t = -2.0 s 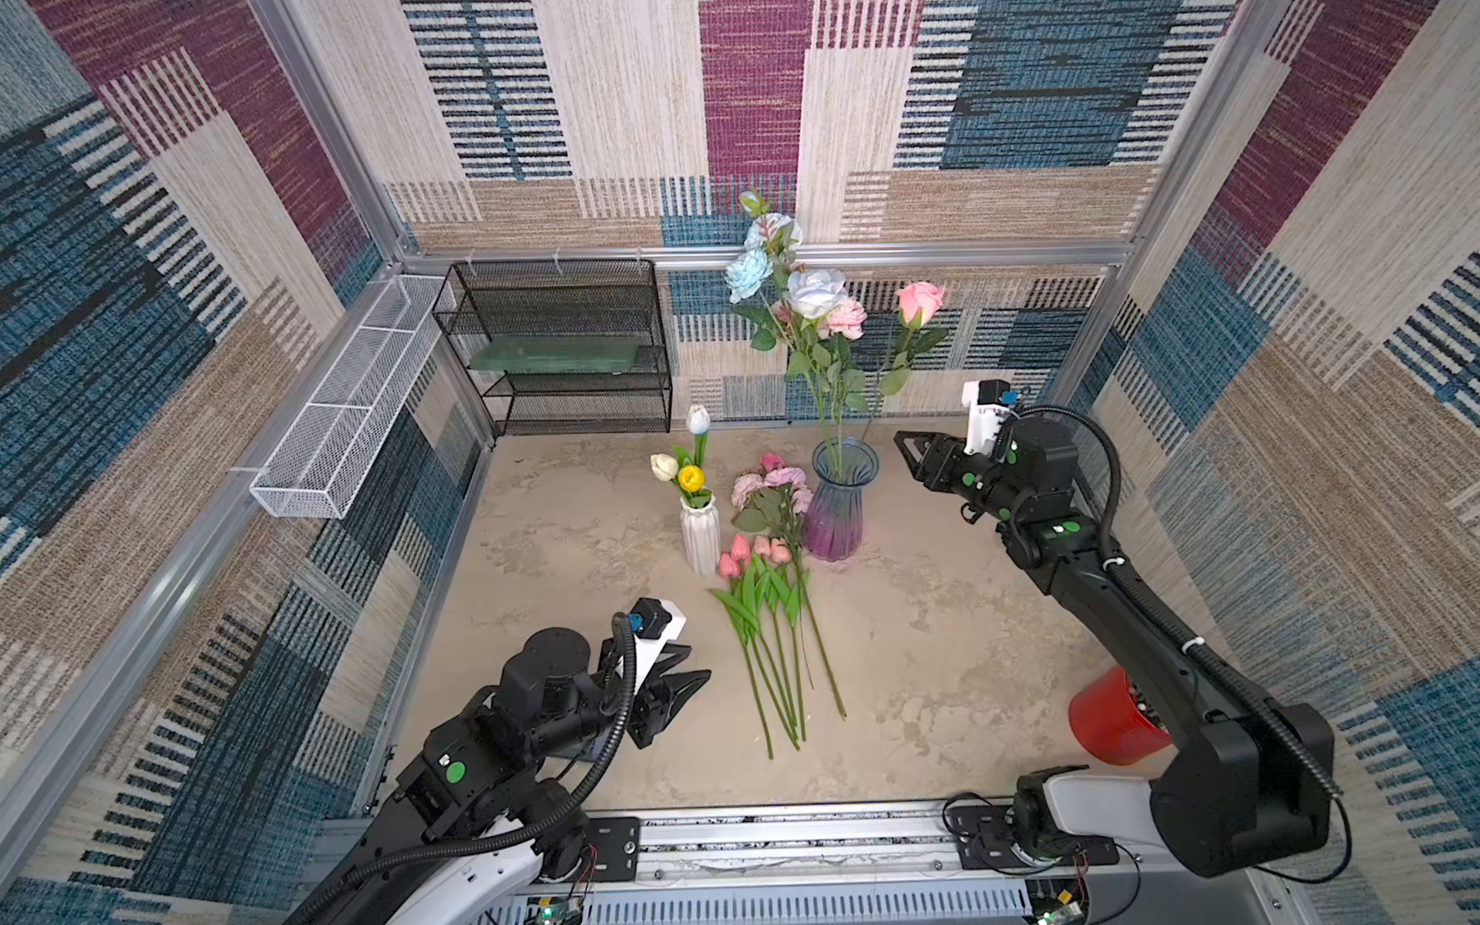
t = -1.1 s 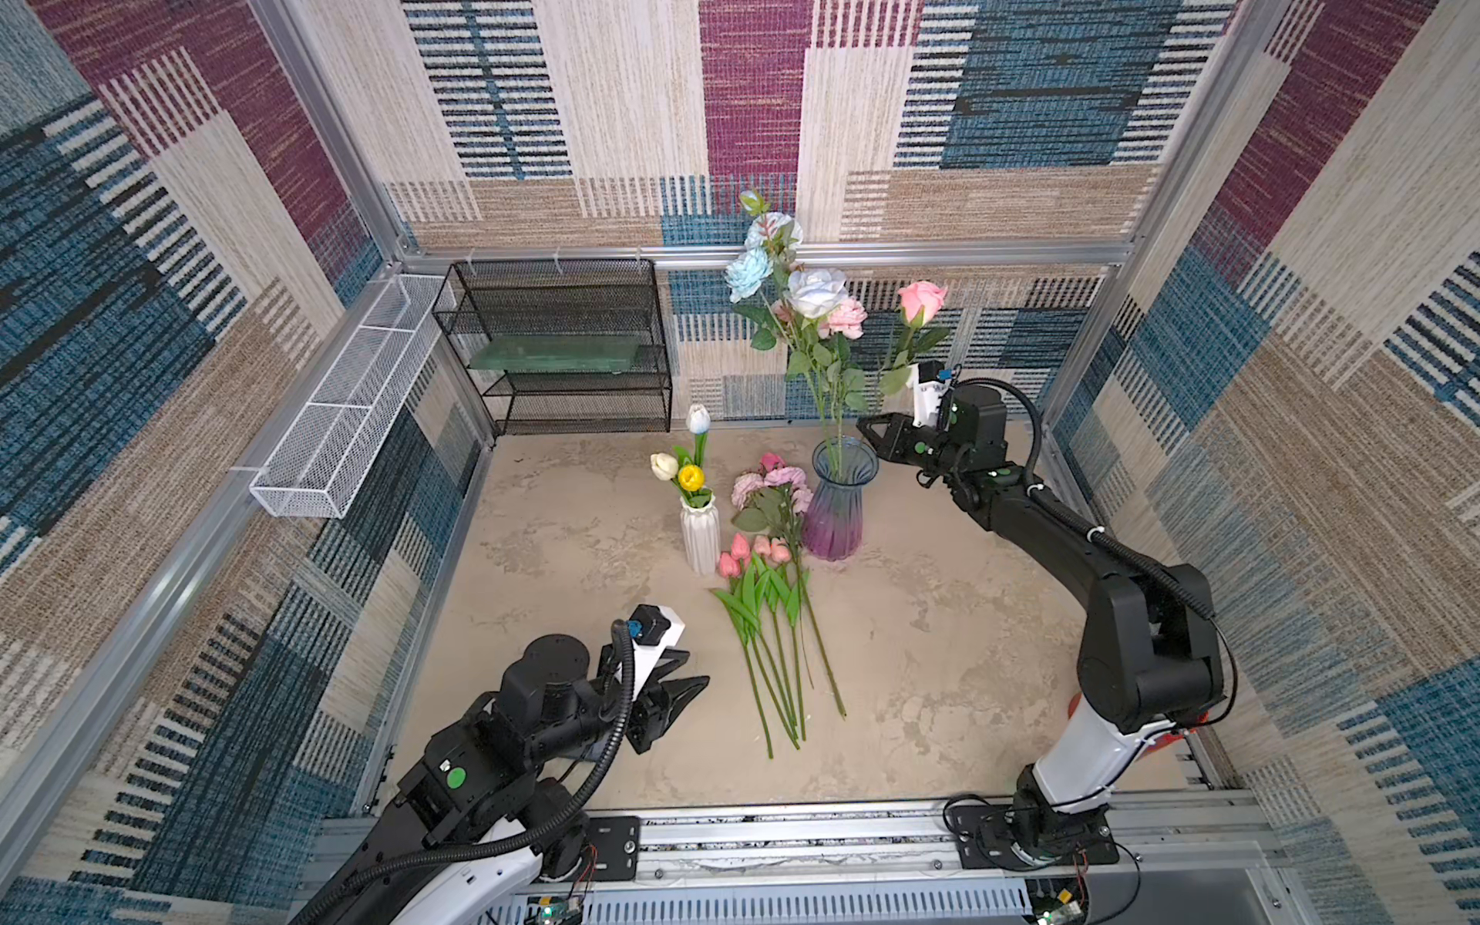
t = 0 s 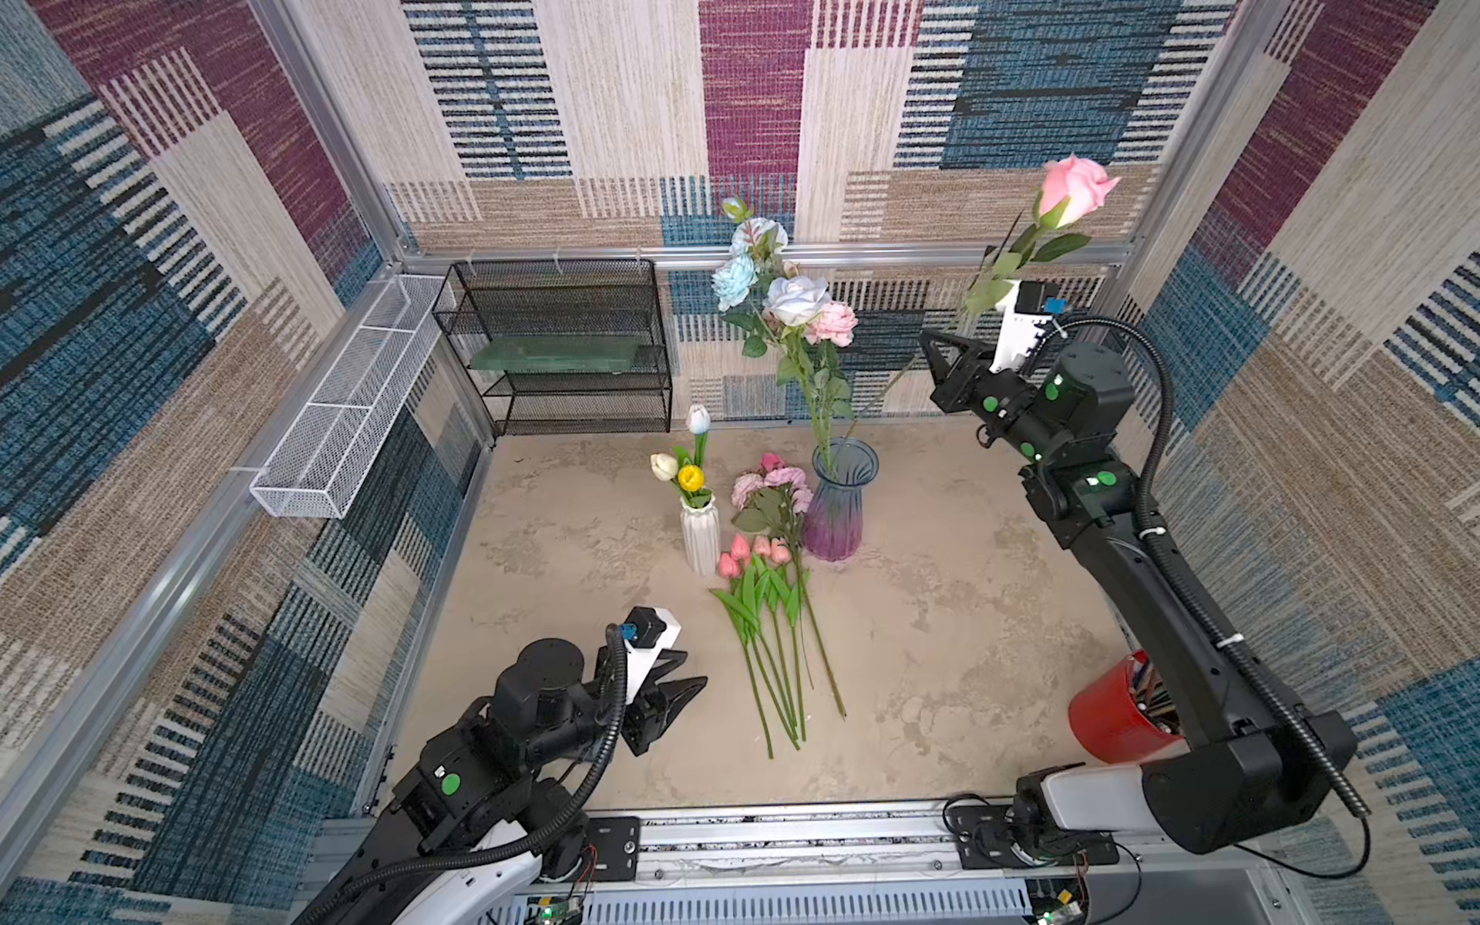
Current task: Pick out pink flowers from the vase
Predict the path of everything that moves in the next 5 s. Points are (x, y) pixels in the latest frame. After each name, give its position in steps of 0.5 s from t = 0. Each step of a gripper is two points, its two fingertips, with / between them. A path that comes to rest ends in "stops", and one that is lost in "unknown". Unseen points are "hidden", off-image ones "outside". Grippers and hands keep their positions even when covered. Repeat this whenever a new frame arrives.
pink rose: (994, 282) (1045, 282) (993, 360) (894, 438) (878, 460) (871, 466) (852, 459) (827, 449) (807, 442) (803, 450) (791, 476)
robot's left gripper: (687, 657)/(705, 681) (690, 660)/(708, 684) (699, 645)/(719, 674) (754, 616)/(772, 649) (772, 617)/(784, 647) (778, 630)/(779, 630) (774, 627)/(775, 629) (773, 627)/(774, 629) (772, 626)/(773, 628) (764, 621)/(774, 641) (726, 640)/(739, 667)
robot's right gripper: (923, 335)/(925, 335) (944, 342)/(946, 341) (887, 446)/(888, 444) (825, 513)/(826, 511) (811, 536)/(812, 534) (804, 545)/(805, 542) (780, 579)/(786, 558) (769, 593)/(775, 576) (764, 581)/(764, 580) (766, 574)/(767, 572) (788, 579)/(790, 578)

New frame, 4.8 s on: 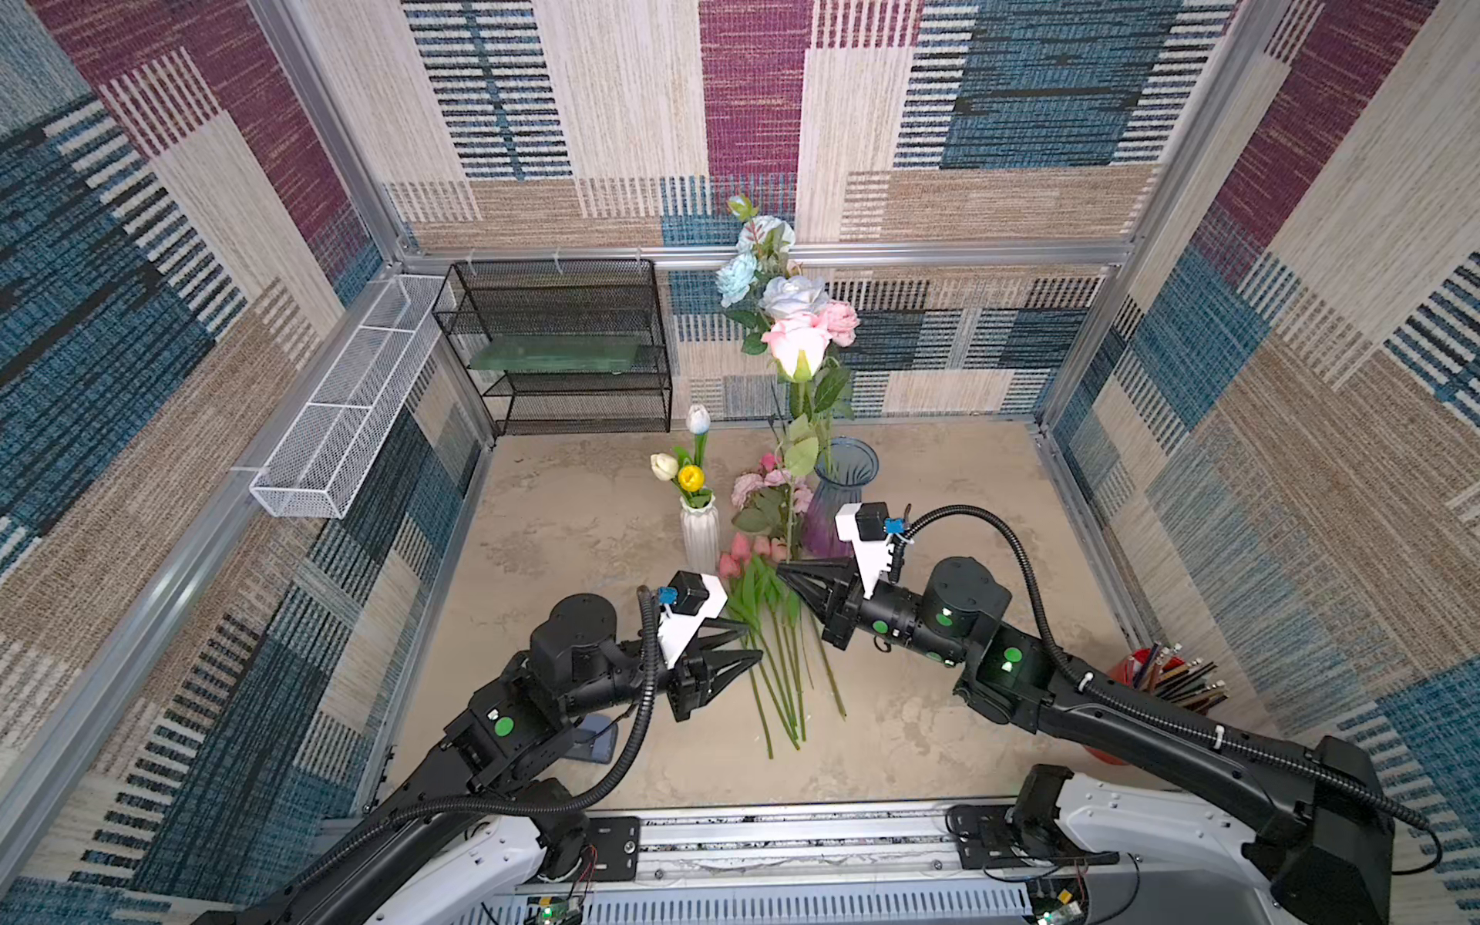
pink rose: (798, 453) (782, 507) (773, 540) (776, 556) (770, 567) stops
robot's left gripper: (747, 629)/(759, 654) (697, 664)/(712, 692) (694, 674)/(708, 702) (696, 678)/(710, 706) (694, 675)/(709, 703) (692, 669)/(707, 695) (719, 633)/(737, 652) (681, 662)/(700, 686) (685, 680)/(702, 706) stops
robot's right gripper: (779, 569)/(780, 567) (793, 600)/(794, 599) (780, 595)/(782, 595) (784, 600)/(788, 600) (783, 592)/(790, 592) (807, 556)/(816, 555) (861, 475)/(880, 470) (840, 439)/(857, 431) (829, 437)/(842, 431) (824, 429)/(830, 426) (825, 433)/(827, 432)

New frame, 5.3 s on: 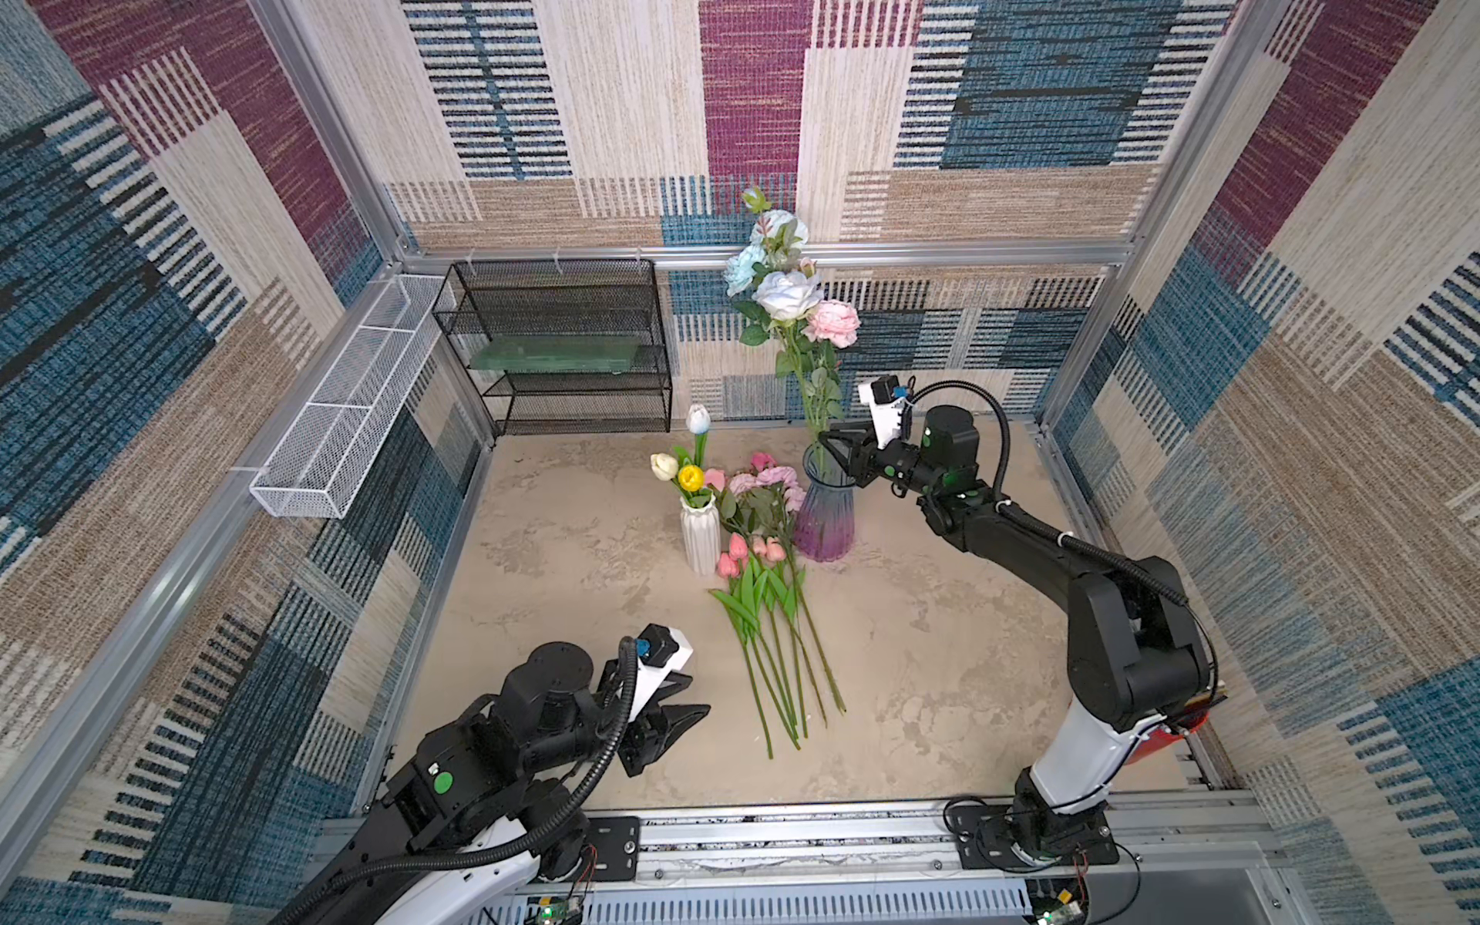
pink peony stem: (823, 386) (825, 385) (837, 363) (884, 295) (889, 273) (853, 342) (830, 397) (823, 410) (816, 416) (804, 422) (791, 423)
robot's left gripper: (692, 682)/(707, 709) (692, 682)/(708, 709) (691, 682)/(707, 709) (688, 682)/(704, 709) (718, 617)/(738, 650) (754, 583)/(775, 619) (771, 561)/(796, 600) (792, 580)/(792, 580) (786, 595)/(787, 598) stops
robot's right gripper: (820, 435)/(830, 428) (818, 428)/(821, 426) (829, 419)/(832, 417) (861, 363)/(864, 360) (857, 350)/(861, 346) (814, 457)/(817, 453) (803, 504)/(805, 500) (791, 516)/(793, 512) (785, 543)/(794, 516) (780, 577)/(783, 560) (777, 575)/(777, 571)

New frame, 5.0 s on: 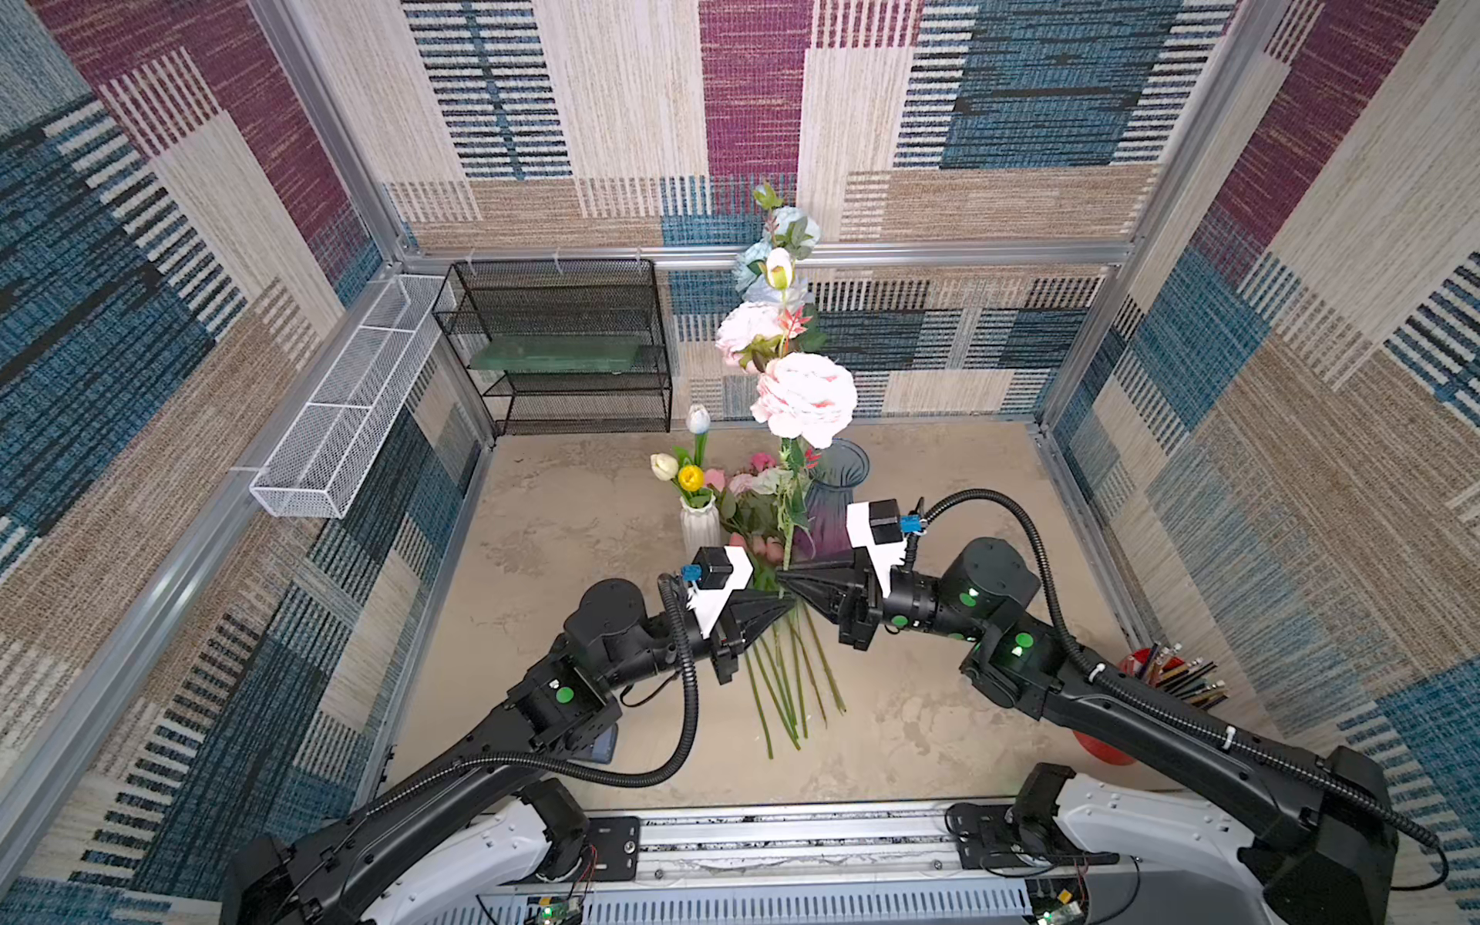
pink peony stem: (791, 423) (758, 444) (770, 511) (777, 536) (782, 550) stops
robot's left gripper: (790, 599)/(791, 602) (730, 597)/(749, 626) (655, 644)/(677, 673) (651, 655)/(675, 684) (652, 656)/(676, 686) (653, 655)/(678, 688) (664, 613)/(719, 656) (592, 564)/(656, 576) (567, 562)/(624, 566) (562, 552)/(618, 552) (563, 553)/(618, 553)
robot's right gripper: (777, 575)/(777, 571) (771, 554)/(773, 552) (778, 579)/(781, 578) (784, 578)/(786, 578) (777, 585)/(786, 583) (773, 565)/(800, 560) (821, 529)/(874, 512) (923, 515)/(988, 507) (976, 548)/(1034, 552) (968, 526)/(1023, 531) (960, 529)/(1015, 534)

